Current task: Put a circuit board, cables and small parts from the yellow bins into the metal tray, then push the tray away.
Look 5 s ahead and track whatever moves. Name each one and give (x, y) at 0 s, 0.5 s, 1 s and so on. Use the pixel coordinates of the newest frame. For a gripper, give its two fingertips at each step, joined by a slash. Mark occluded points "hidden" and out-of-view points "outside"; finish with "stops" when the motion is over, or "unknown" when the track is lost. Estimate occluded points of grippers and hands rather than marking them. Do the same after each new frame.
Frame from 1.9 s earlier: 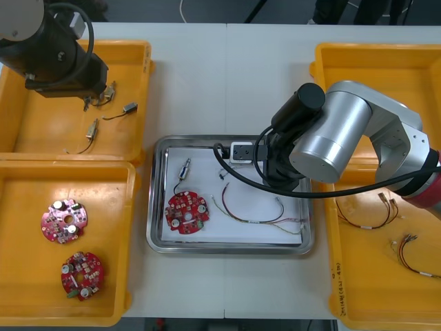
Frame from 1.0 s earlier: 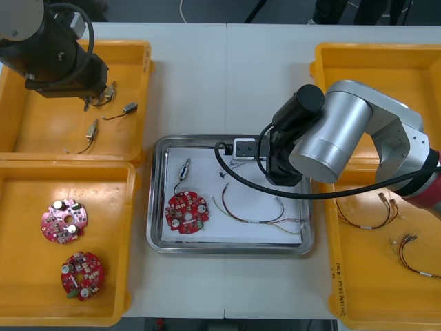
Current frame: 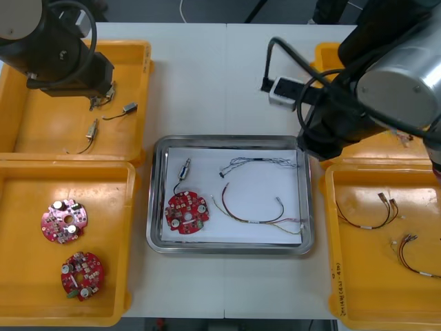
small metal solenoid with wire: (94, 97) (112, 99) (152, 120) (187, 143) hidden (196, 165) stops
left gripper: (91, 92)/(101, 95) (109, 94)/(119, 97) (149, 117)/(159, 121) (183, 141)/(193, 145) (190, 161)/(200, 165) (193, 166)/(203, 170) (188, 159)/(203, 164) (183, 151)/(203, 157) (162, 139)/(186, 144) (117, 119)/(145, 121) (71, 113)/(102, 110)
right gripper: (314, 157)/(300, 139) (358, 146)/(337, 130) (429, 169)/(409, 154) (440, 190)/(433, 175) (440, 201)/(432, 186) (440, 203)/(432, 189) (440, 204)/(429, 190) (440, 205)/(426, 191) (423, 201)/(406, 187) (379, 193)/(359, 179) (318, 211)/(302, 196)

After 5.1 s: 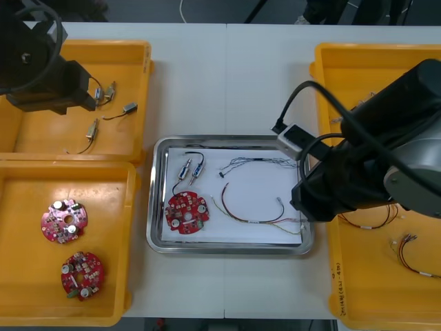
metal tray: (230, 194) (230, 194) (230, 194) (230, 194) (230, 194) (230, 191) (229, 186) (228, 182) (223, 159) (223, 139) (226, 120)
red round circuit board: (187, 212) (187, 212) (187, 212) (187, 212) (187, 212) (186, 209) (186, 204) (185, 200) (181, 177) (182, 155) (185, 136)
small metal solenoid with wire: (183, 174) (183, 174) (183, 174) (183, 174) (183, 174) (182, 171) (182, 167) (182, 163) (177, 142) (179, 123) (184, 104)
small metal solenoid with wire: (197, 167) (197, 167) (197, 167) (197, 167) (197, 167) (196, 164) (196, 160) (195, 156) (190, 135) (192, 117) (197, 99)
grey twisted cable: (258, 165) (258, 165) (258, 165) (258, 165) (258, 165) (257, 162) (256, 158) (256, 154) (249, 133) (251, 115) (254, 99)
red, black and yellow cable: (256, 212) (256, 212) (256, 212) (256, 212) (256, 212) (256, 209) (255, 205) (254, 201) (249, 177) (249, 156) (251, 139)
left gripper: (62, 112)/(94, 108) (25, 133)/(56, 130) (7, 159)/(39, 157) (6, 170)/(35, 167) stops
right gripper: (306, 215)/(291, 200) (258, 234)/(254, 219) (240, 246)/(240, 237) (231, 253)/(231, 246) (227, 257)/(227, 250) (224, 252)/(225, 246) (222, 247)/(223, 241) (220, 241)/(221, 235) (216, 214)/(217, 209) (214, 192)/(215, 186) (217, 170)/(217, 165)

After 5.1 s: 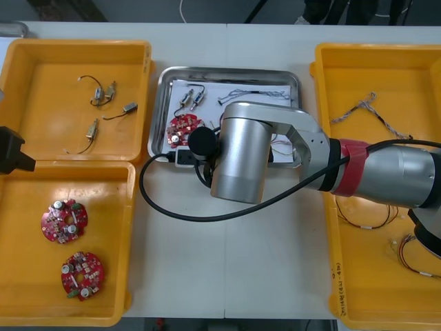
metal tray: (227, 117) (227, 103) (226, 87) (225, 77) (228, 71) stops
red round circuit board: (186, 132) (187, 119) (186, 101) (186, 93) (189, 88) stops
small metal solenoid with wire: (185, 101) (185, 89) (185, 73) (184, 64) (186, 60) stops
small metal solenoid with wire: (198, 96) (197, 83) (198, 68) (196, 59) (198, 54) stops
grey twisted cable: (254, 96) (253, 83) (252, 69) (250, 60) (252, 52) stops
red, black and yellow cable: (252, 135) (252, 121) (250, 105) (248, 94) (251, 88) stops
right gripper: (217, 166)/(218, 161) (220, 153)/(220, 148) (220, 134)/(220, 129) (221, 124)/(222, 118) (226, 118)/(226, 113) (228, 119)/(229, 114) (233, 130)/(232, 123) (251, 135)/(248, 129) (293, 134)/(287, 127) (341, 143)/(334, 136) (386, 162)/(381, 154)

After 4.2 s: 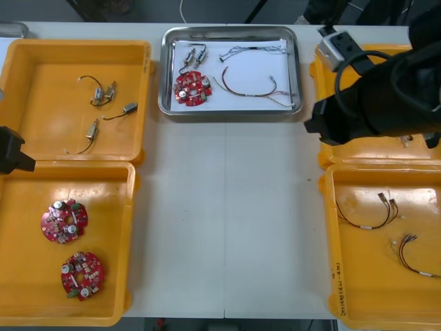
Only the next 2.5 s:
right gripper: (314, 132)/(307, 125) (359, 151)/(353, 143) (405, 169)/(399, 162) (440, 184)/(436, 177) (439, 186)/(433, 179) (437, 188)/(431, 181)

